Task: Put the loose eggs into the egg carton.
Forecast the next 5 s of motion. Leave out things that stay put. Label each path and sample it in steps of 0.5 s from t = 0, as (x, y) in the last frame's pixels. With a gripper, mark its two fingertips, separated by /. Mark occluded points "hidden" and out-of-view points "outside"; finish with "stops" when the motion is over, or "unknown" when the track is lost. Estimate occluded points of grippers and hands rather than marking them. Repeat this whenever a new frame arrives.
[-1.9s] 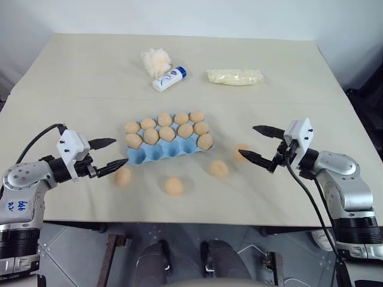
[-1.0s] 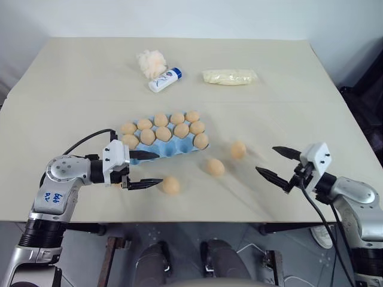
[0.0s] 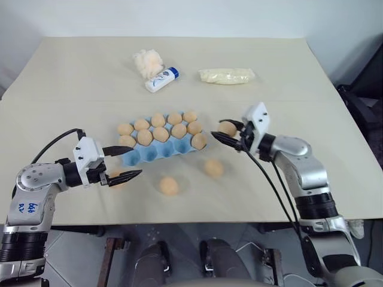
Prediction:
brown egg: (227, 129) (187, 142) (188, 144) (186, 144) (184, 144) (185, 144) (186, 145) (186, 145) (185, 145) (186, 145) hidden
brown egg: (214, 168) (217, 168) (219, 169) (217, 168) (216, 168) (202, 162) (185, 155) (170, 149) stops
brown egg: (169, 186) (172, 187) (173, 187) (172, 186) (171, 186) (171, 187) (172, 187) (172, 187) (171, 187) (171, 187) (161, 169)
left gripper: (134, 149)/(142, 170) (130, 151)/(139, 171) (143, 147)/(151, 169) (152, 149)/(158, 171) (145, 151)/(152, 173) (138, 151)/(147, 173) (132, 151)/(143, 172) (130, 150)/(141, 171) (125, 155)/(135, 176) (115, 163)/(124, 184) (113, 163)/(123, 184)
right gripper: (219, 121)/(210, 132) (188, 134)/(180, 148) (234, 135)/(220, 154) (249, 151)/(236, 174) (220, 157)/(212, 178) (208, 150)/(200, 173) (202, 141)/(194, 166) (216, 141)/(206, 167) (200, 150)/(195, 179) (176, 163)/(175, 195) (163, 151)/(160, 178)

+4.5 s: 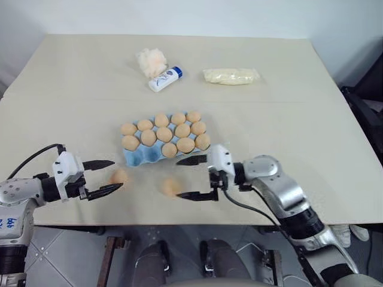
brown egg: (171, 187) (161, 169) (150, 151) (145, 146) (147, 155) stops
brown egg: (120, 178) (117, 179) (115, 180) (114, 180) (116, 180) (117, 178) (116, 180) (117, 177) (120, 174) (183, 169) (226, 161)
left gripper: (115, 163)/(124, 184) (113, 163)/(123, 184) (111, 163)/(122, 184) (109, 163)/(121, 183) (110, 160)/(122, 180) (124, 152)/(136, 175) (87, 165)/(102, 186) (100, 171)/(113, 185) (113, 173)/(124, 183) (133, 142)/(140, 154) (135, 157)/(143, 173)
right gripper: (176, 163)/(175, 195) (163, 151)/(160, 178) (150, 138)/(144, 161) (147, 129)/(140, 153) (188, 132)/(181, 161) (235, 145)/(226, 174) (226, 146)/(219, 175) (221, 148)/(215, 178) (216, 151)/(211, 181) (210, 150)/(205, 183) (220, 156)/(212, 182)

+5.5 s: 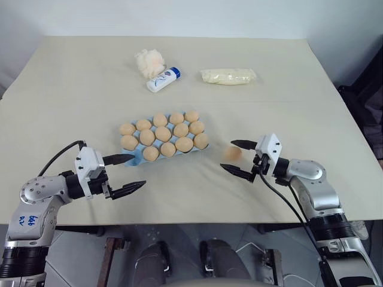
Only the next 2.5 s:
brown egg: (168, 149) (167, 149) (166, 149) (164, 151) hidden (160, 150)
brown egg: (151, 154) (150, 154) (148, 154) (146, 155) (143, 155) (142, 155)
brown egg: (233, 154) (232, 154) (230, 154) (153, 141) (130, 142) (125, 155)
left gripper: (135, 156)/(146, 181) (133, 156)/(144, 182) (130, 157)/(141, 183) (104, 161)/(120, 182) (99, 161)/(117, 180) (103, 157)/(121, 177)
right gripper: (230, 142)/(220, 164) (224, 143)/(216, 161) (217, 145)/(213, 157) (140, 134)/(135, 149) (125, 134)/(118, 153) (116, 120)/(110, 150)

